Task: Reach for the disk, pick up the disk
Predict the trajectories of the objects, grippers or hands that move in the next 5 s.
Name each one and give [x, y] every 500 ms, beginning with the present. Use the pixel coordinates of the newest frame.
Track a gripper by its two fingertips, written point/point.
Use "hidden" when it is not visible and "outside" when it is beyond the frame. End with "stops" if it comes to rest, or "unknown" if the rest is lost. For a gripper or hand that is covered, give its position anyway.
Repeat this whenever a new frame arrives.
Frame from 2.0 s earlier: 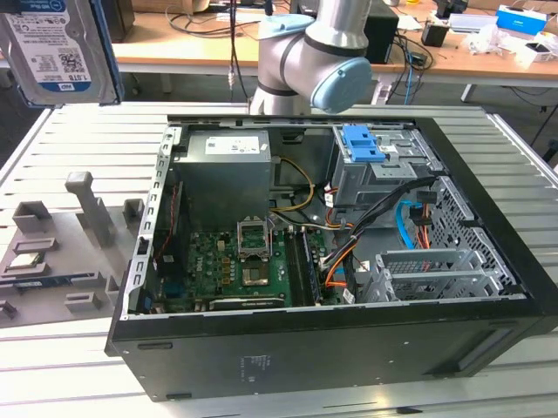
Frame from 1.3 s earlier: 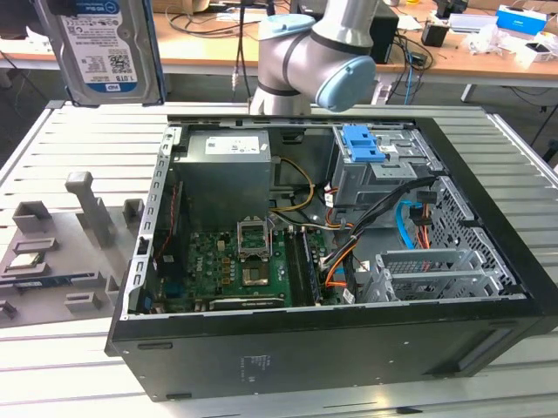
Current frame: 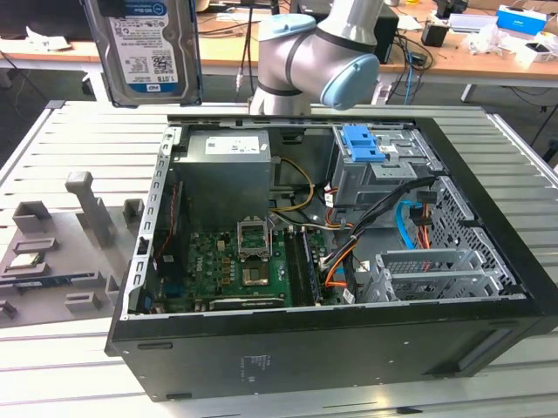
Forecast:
hard disk in blue caddy: [146, 37] [168, 38] [186, 39] [201, 39] [221, 39] [241, 40] [261, 40] [276, 41] [296, 42] [312, 42] [325, 42]
black robot gripper: [113, 13]/[119, 7] [139, 14]/[144, 8] [159, 15]/[163, 8] [176, 16]/[180, 10] [198, 16]/[200, 10] [219, 17]/[221, 11] [241, 17]/[242, 11] [256, 18]/[256, 12] [279, 19]/[278, 13] [296, 19]/[295, 13] [310, 20]/[309, 14]

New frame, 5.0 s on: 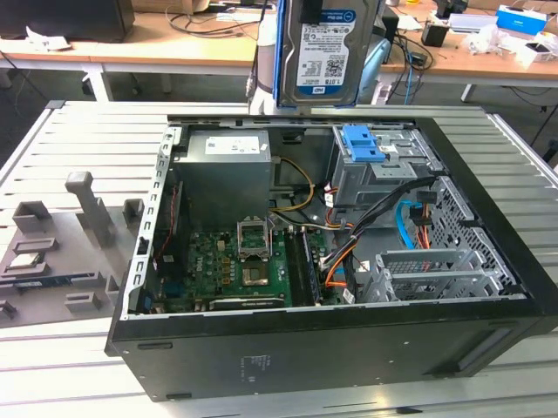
hard disk in blue caddy: [325, 42] [326, 44] [328, 46] [329, 48] [330, 51] [332, 53] [333, 56] [335, 58] [337, 61] [338, 64] [340, 67]
black robot gripper: [310, 20]/[309, 14] [311, 22]/[310, 16] [312, 25]/[311, 18] [313, 27]/[312, 20] [315, 30]/[313, 23] [316, 33]/[314, 26] [317, 36]/[316, 29] [319, 39]/[317, 32] [320, 42]/[318, 35] [321, 45]/[319, 38] [323, 49]/[321, 41]

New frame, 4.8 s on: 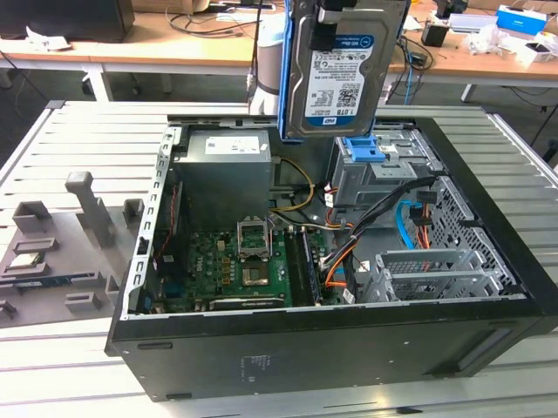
hard disk in blue caddy: [339, 65] [341, 70] [344, 74] [346, 78] [348, 83] [351, 88] [354, 95] [357, 101] [361, 108] [364, 115] [373, 120]
black robot gripper: [322, 47]/[320, 39] [324, 52]/[322, 44] [326, 57]/[324, 49] [328, 62]/[325, 53] [330, 67]/[327, 58] [332, 73]/[329, 64] [335, 80]/[332, 71] [338, 87]/[335, 77] [341, 94]/[338, 84] [345, 102]/[341, 90] [355, 108]/[351, 96]

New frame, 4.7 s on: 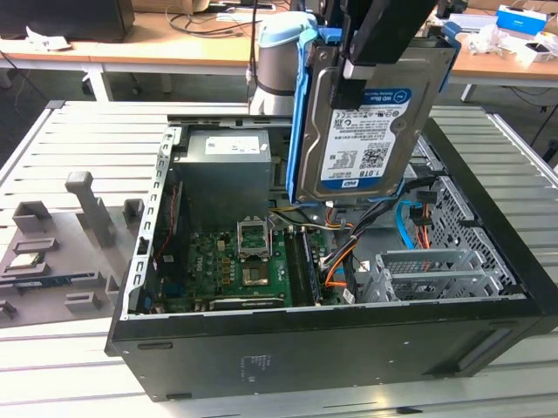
hard disk in blue caddy: [365, 118] [379, 122] [392, 127] [406, 132] [418, 136] [425, 137] [431, 139] [436, 147] [447, 156] [462, 160] [473, 162]
black robot gripper: [346, 104]/[343, 93] [360, 110]/[356, 98] [375, 116]/[370, 104] [389, 122]/[383, 109] [402, 126]/[396, 113] [409, 127]/[403, 114] [415, 129]/[408, 116] [422, 138]/[415, 125] [434, 146]/[426, 132] [452, 151]/[443, 137] [464, 154]/[455, 140]

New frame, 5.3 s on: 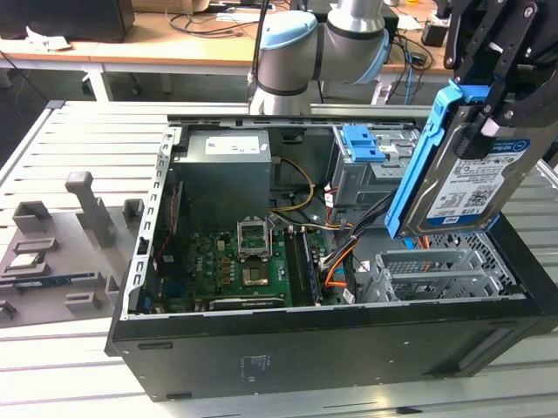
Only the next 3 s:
hard disk in blue caddy: [479, 163] [483, 165] [484, 168] [484, 172] [482, 177] [480, 182] [478, 185]
black robot gripper: [470, 155]/[460, 141] [475, 157]/[465, 143] [477, 161]/[467, 147] [476, 165]/[466, 152] [474, 171]/[465, 156] [472, 176]/[463, 161] [471, 180]/[462, 165]

